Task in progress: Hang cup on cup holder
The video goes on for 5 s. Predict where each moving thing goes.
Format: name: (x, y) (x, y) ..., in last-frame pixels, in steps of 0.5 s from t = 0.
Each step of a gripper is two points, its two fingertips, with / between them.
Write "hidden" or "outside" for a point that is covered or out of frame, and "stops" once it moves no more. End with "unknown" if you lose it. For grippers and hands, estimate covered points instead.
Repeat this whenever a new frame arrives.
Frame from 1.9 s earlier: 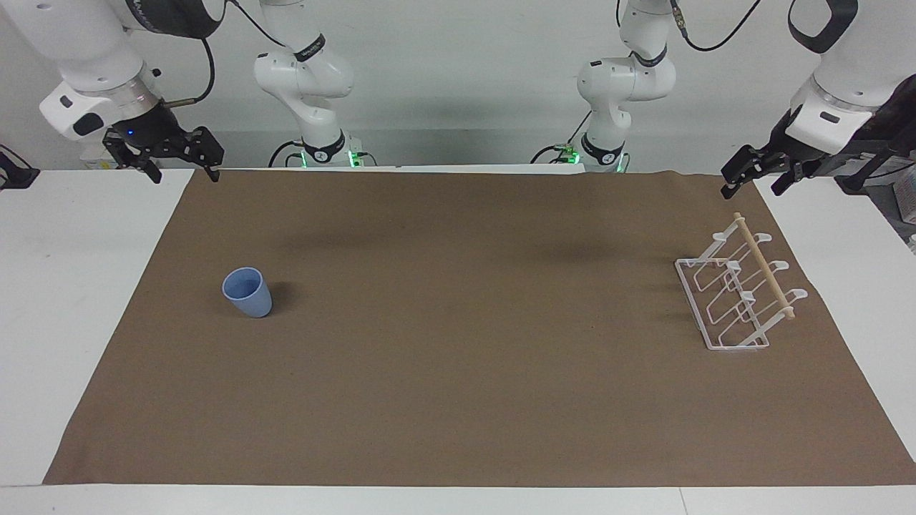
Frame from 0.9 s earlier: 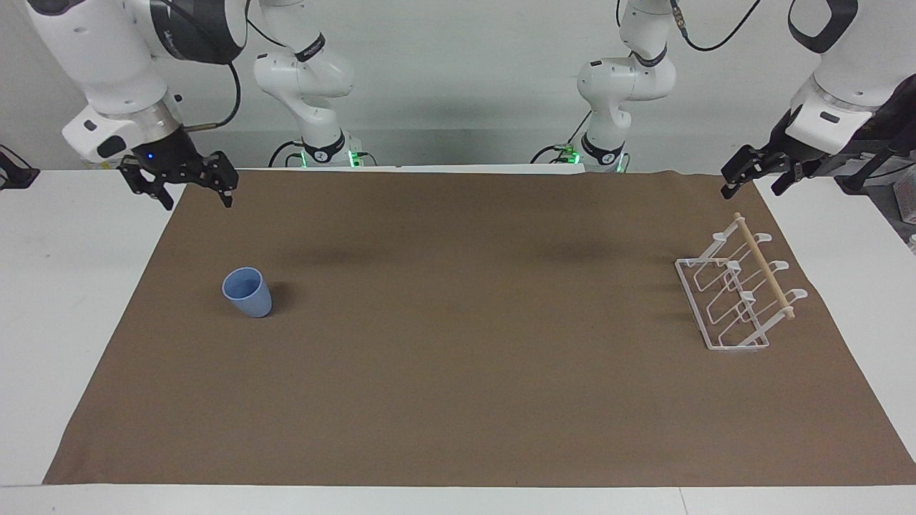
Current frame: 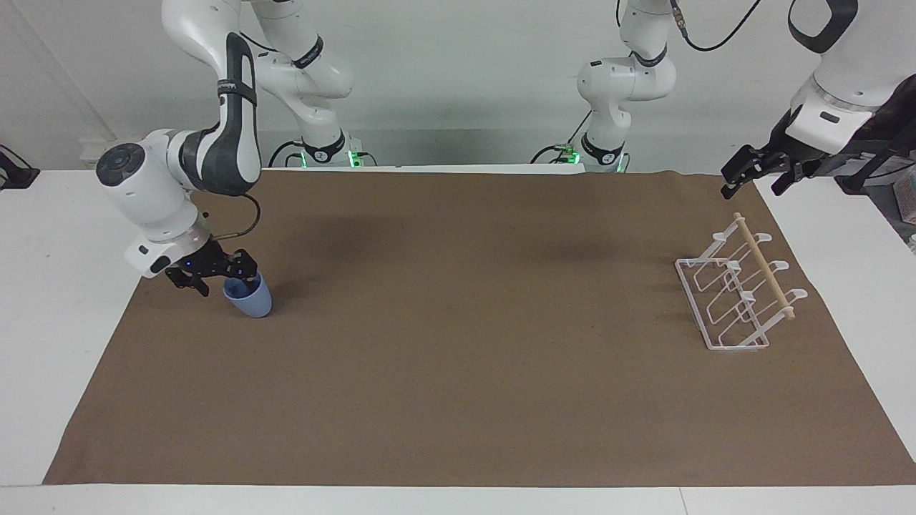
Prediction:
blue cup: (248, 292) (249, 292) (250, 289) (332, 264) (438, 230) (501, 213) (522, 208) stops
robot's left gripper: (729, 193)/(776, 189) (729, 193)/(776, 189) (728, 193)/(775, 189) (720, 193)/(767, 190) (706, 201)/(743, 189) (670, 221)/(680, 196) (618, 232)/(611, 199) (578, 228)/(568, 193) (549, 228)/(538, 193) (542, 229)/(533, 194) (537, 228)/(529, 200)
robot's right gripper: (210, 293)/(251, 286) (231, 297)/(250, 293) (234, 295)/(236, 295) (295, 272)/(297, 272) (429, 236)/(431, 235) (488, 218)/(490, 218) (504, 213)/(505, 212) stops

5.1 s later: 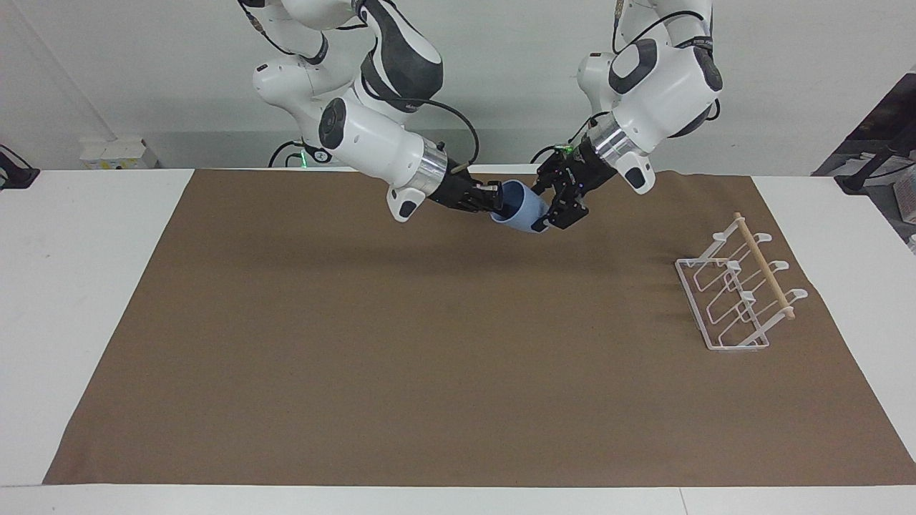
blue cup: (521, 206) (520, 209) (548, 228) (630, 241) (728, 254) (767, 264) (776, 280) (779, 286) (770, 294) (755, 299) (731, 309)
robot's left gripper: (537, 228)/(529, 200) (538, 230)/(528, 202) (567, 243)/(553, 217) (665, 251)/(650, 226) (751, 262)/(738, 235) (783, 273)/(774, 242) (786, 294)/(782, 261) (787, 298)/(784, 265) (776, 307)/(775, 274) (766, 306)/(763, 266) (761, 289)/(758, 247)
robot's right gripper: (505, 212)/(506, 212) (501, 211)/(514, 209) (417, 221)/(451, 213) (292, 241)/(334, 243) (169, 173)/(219, 180) (154, 160)/(205, 168) stops

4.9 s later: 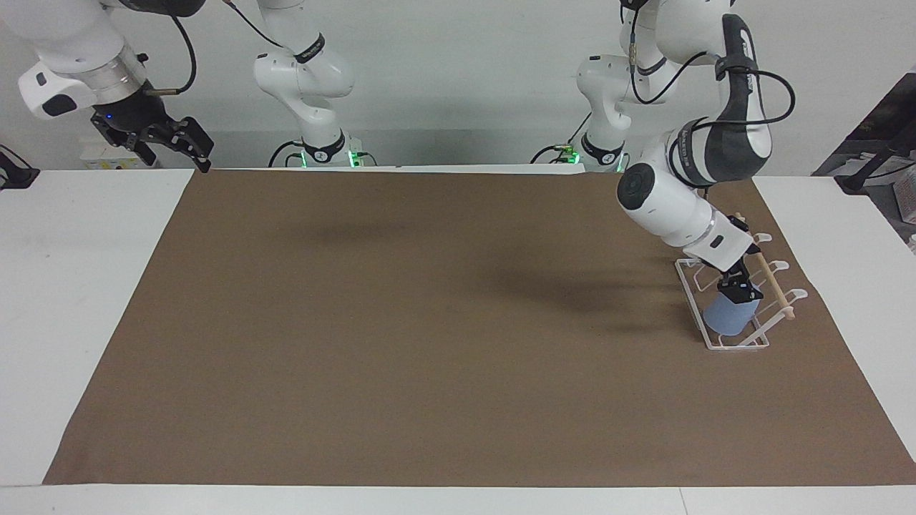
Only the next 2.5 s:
robot's left gripper: (760, 293)/(757, 251) (753, 269)/(758, 227) (724, 245)/(747, 211) (706, 227)/(750, 214) (723, 208)/(774, 205) (731, 213)/(779, 208)

